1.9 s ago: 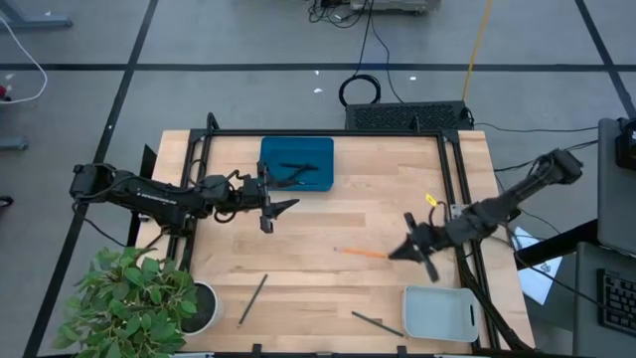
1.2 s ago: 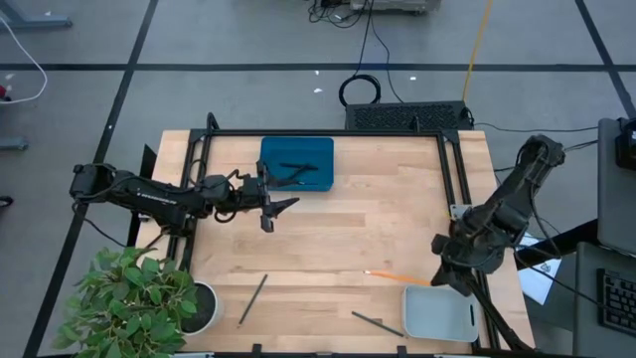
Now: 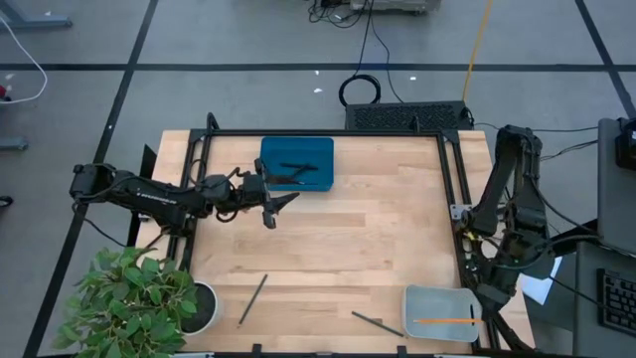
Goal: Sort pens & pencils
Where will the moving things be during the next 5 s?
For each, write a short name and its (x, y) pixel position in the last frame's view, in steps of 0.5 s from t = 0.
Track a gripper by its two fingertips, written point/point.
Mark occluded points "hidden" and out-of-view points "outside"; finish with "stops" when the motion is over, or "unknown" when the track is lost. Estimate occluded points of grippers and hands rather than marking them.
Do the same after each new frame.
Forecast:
orange pencil: (447, 321) (444, 297) (441, 295) (439, 296) (439, 301) stops
robot's left gripper: (297, 178)/(300, 194) (296, 178)/(300, 194) (296, 178)/(300, 194) (296, 178)/(300, 194) (296, 178)/(300, 194) (297, 179)/(299, 194) (294, 185)/(295, 200) (290, 178)/(293, 192) (260, 211)/(261, 225) (251, 206)/(248, 220) (247, 204)/(245, 216)
robot's right gripper: (487, 321)/(487, 321) (475, 304)/(475, 304) (469, 300)/(469, 300) (465, 295)/(470, 291) (444, 289)/(446, 283) (397, 226)/(401, 216) (387, 192)/(390, 180) (384, 181)/(389, 170) (386, 178)/(391, 167) (384, 184)/(388, 173) (383, 185)/(387, 174)

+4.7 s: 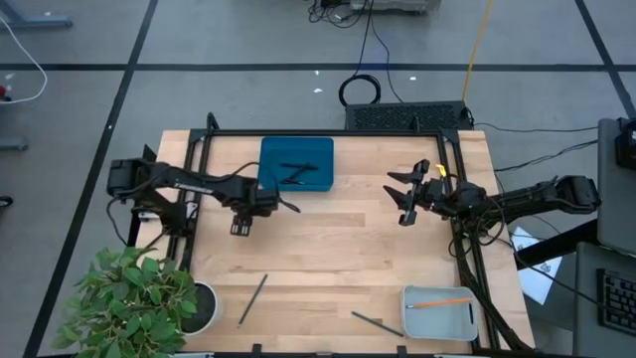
red pencil: hidden hidden hidden (227, 203) (228, 207) (230, 209) (231, 209) (231, 209) (231, 209) (233, 211) (237, 212)
robot's left gripper: (250, 204)/(247, 217) (245, 206)/(243, 215) (247, 209)/(246, 214) (245, 212)/(243, 217) (244, 215)/(244, 215) (255, 216)/(255, 216) (253, 210)/(252, 215) (252, 212)/(249, 219) (250, 215)/(248, 219) (250, 217)/(250, 217) (258, 219)/(257, 219)

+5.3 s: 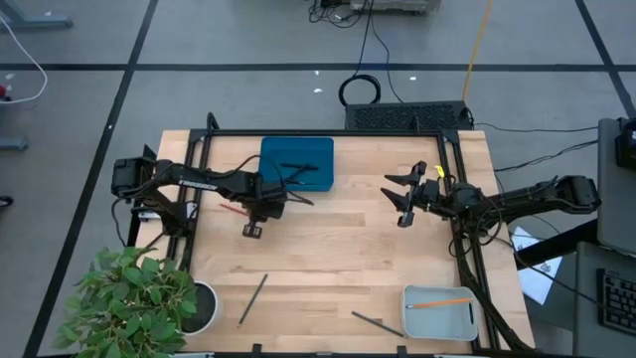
red pencil: (240, 212) (240, 212) (240, 212) (240, 212) (240, 212) (240, 212) (240, 212) (240, 212) (242, 209) (250, 210) (258, 214)
robot's left gripper: (267, 217)/(267, 218) (250, 208)/(250, 209) (222, 199)/(222, 208) (218, 201)/(216, 210) (219, 201)/(217, 210) (219, 203)/(219, 206) (220, 205)/(219, 207) (221, 205)/(221, 207) (222, 207)/(221, 207) (223, 209)/(223, 209) (234, 212)/(234, 212)

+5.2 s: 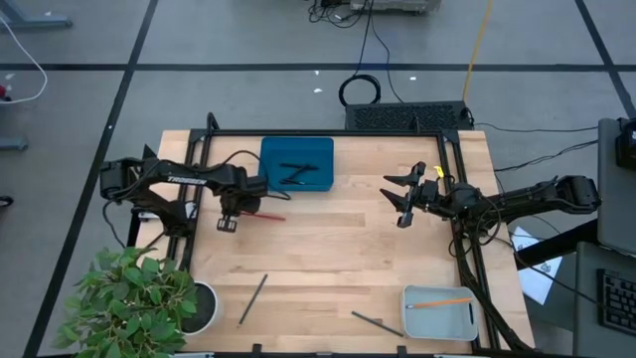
red pencil: (260, 216) (275, 220) (288, 223) (288, 224) (288, 226) (288, 227) (288, 227) (289, 227) (292, 224) (299, 218) (312, 208)
robot's left gripper: (234, 213)/(234, 213) (248, 215)/(248, 215) (260, 215)/(260, 215) (256, 220)/(256, 220) (261, 217)/(259, 221) (264, 217)/(263, 224) (264, 220)/(263, 227) (264, 223)/(263, 226) (265, 223)/(265, 223) (273, 216)/(273, 216) (287, 207)/(287, 207)

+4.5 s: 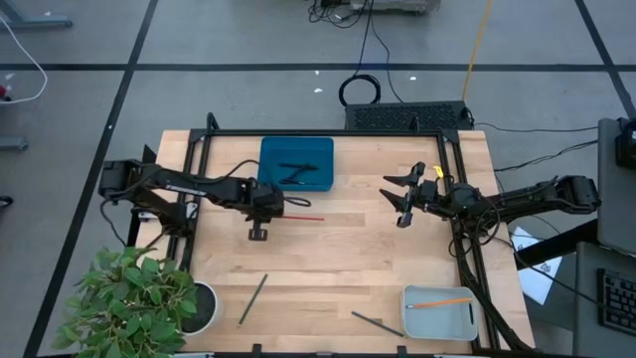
red pencil: (299, 218) (312, 208) (326, 199) (339, 189) (340, 188) (342, 188) (345, 189) (358, 192) (367, 194) (392, 229) (426, 286)
robot's left gripper: (273, 216)/(273, 216) (287, 207)/(287, 207) (306, 195)/(306, 195) (316, 199)/(316, 199) (318, 198)/(318, 198) (318, 199)/(318, 199) (318, 198)/(318, 201) (302, 180)/(304, 195) (286, 178)/(289, 193) stops
robot's right gripper: (380, 188)/(383, 178) (378, 191)/(381, 180) (367, 197)/(370, 187) (340, 187)/(343, 177) (339, 193)/(341, 182) (341, 190)/(342, 184) (341, 187)/(341, 186) (360, 191)/(360, 190) (371, 190)/(371, 189) (382, 227)/(382, 226) (428, 287)/(429, 287)

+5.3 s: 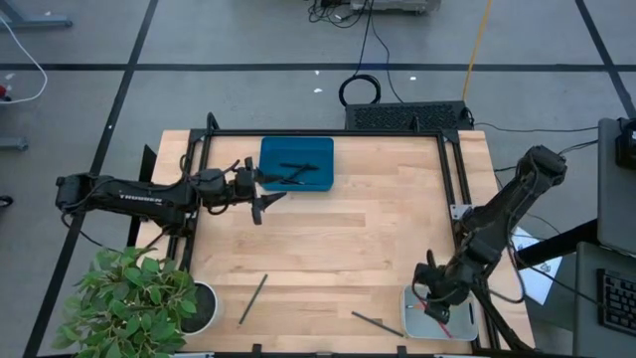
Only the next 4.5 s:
robot's right gripper: (429, 313)/(429, 313) (436, 308)/(436, 307) (438, 306)/(440, 301) (444, 309)/(446, 303) (444, 300)/(444, 300) (419, 313)/(419, 313) (367, 237)/(367, 237) (365, 184)/(365, 184) (365, 180)/(365, 180) (362, 193)/(364, 182)

